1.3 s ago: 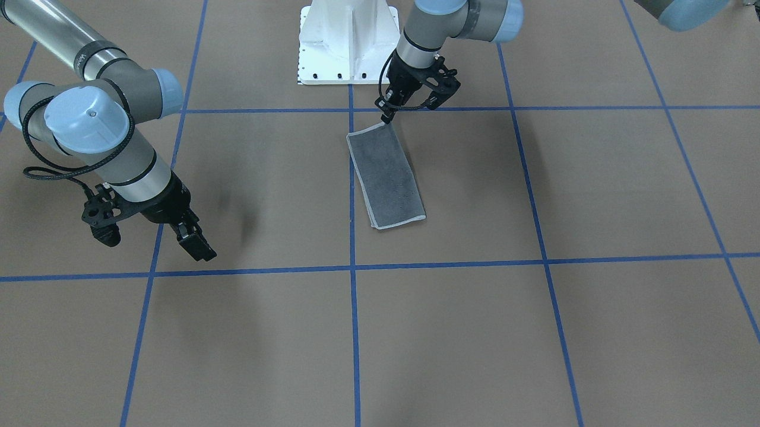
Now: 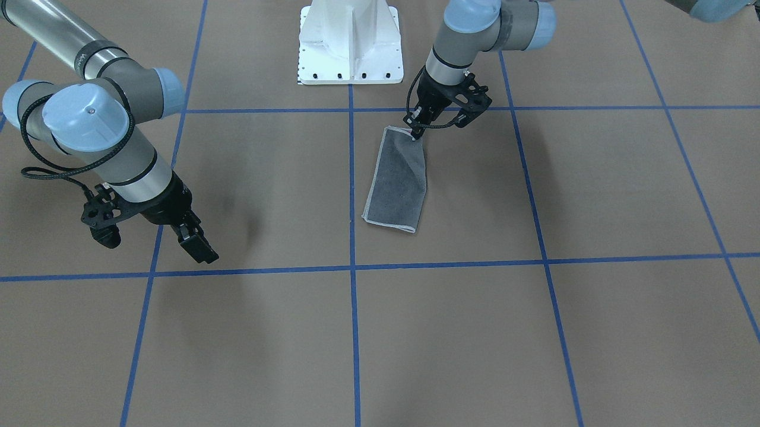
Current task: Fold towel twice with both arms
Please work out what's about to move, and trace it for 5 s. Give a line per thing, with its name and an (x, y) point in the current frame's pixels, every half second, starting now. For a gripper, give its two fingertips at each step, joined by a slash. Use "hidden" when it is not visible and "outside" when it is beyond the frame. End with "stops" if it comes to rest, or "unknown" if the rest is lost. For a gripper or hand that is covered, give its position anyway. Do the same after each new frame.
grey towel with pink inner side: (398, 180) (399, 192) (400, 204) (401, 216) (403, 220) (404, 224) stops
robot's left gripper: (415, 138)/(415, 138) (388, 165)/(388, 165) (401, 192)/(401, 192) (395, 215)/(395, 215) (409, 238)/(403, 244) (424, 236)/(398, 264) (417, 237)/(391, 264) (406, 233)/(379, 258) (410, 251)/(382, 277) (408, 259)/(380, 285) (409, 263)/(381, 290)

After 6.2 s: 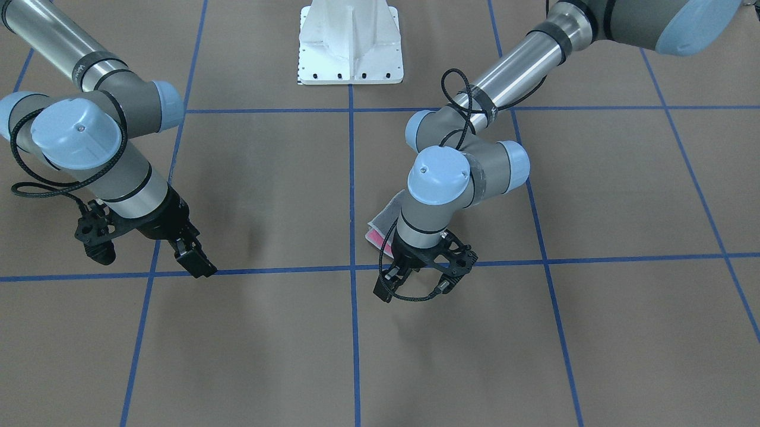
robot's left gripper: (413, 271)/(386, 298) (441, 275)/(409, 300) (563, 247)/(521, 257) (695, 220)/(643, 215) outside/(726, 197) outside outside outside outside outside outside
robot's right gripper: (212, 273)/(195, 239) (190, 281)/(173, 247) (119, 291)/(91, 264) (19, 271)/outside outside outside outside outside outside outside outside

